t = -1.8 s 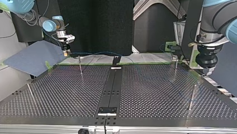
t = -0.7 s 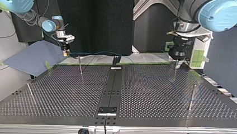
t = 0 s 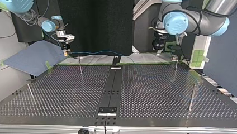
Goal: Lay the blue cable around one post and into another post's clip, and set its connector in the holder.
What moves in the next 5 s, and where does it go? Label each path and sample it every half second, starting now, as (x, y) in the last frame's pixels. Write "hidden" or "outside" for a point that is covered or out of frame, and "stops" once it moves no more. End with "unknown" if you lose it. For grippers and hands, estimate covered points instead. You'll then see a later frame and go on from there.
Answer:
robot's left gripper: (156, 52) (147, 42) (135, 41) (121, 44) (111, 44) (113, 51) (112, 51) (114, 49) (118, 50) (115, 50) (111, 50)

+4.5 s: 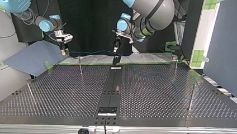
blue cable: (144, 75) (144, 75) (144, 75) (144, 75) (144, 75) (144, 75) (144, 75) (144, 75) (142, 75) (139, 74) (135, 72)
robot's left gripper: (115, 50) (111, 50) (112, 50) (112, 53) (114, 54) (115, 55) (115, 55) (115, 55) (112, 55) (105, 55) (101, 52)
robot's right gripper: (66, 53) (66, 53) (65, 53) (65, 53) (65, 53) (66, 53) (65, 53) (65, 53) (63, 53) (55, 54) (48, 55)

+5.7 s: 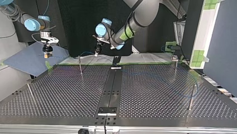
robot's left gripper: (96, 56) (97, 57) (97, 55) (95, 55) (94, 57) (94, 59) (96, 61) (100, 56) (99, 53) (95, 55) (95, 59)
robot's right gripper: (48, 56) (49, 55) (50, 54) (50, 55) (49, 55) (48, 57) (48, 57) (51, 56) (53, 54) (49, 55) (47, 56)

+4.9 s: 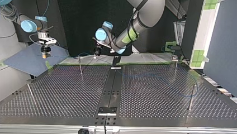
robot's left gripper: (95, 58) (97, 60) (98, 58) (100, 60) (101, 62) (99, 62) (99, 61) (100, 64) stops
robot's right gripper: (47, 56) (47, 56) (48, 56) (48, 57) (49, 57) (50, 57) (50, 58) (53, 57) stops

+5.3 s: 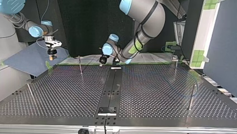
robot's left gripper: (101, 65) (100, 61) (98, 59) (93, 50) (83, 49) (82, 48) (85, 50) (89, 52) stops

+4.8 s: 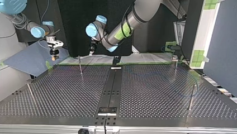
robot's left gripper: (91, 53) (91, 53) (91, 54) (92, 53) (89, 53) (89, 54) (93, 56) (94, 56) (99, 55) (111, 52) (119, 44)

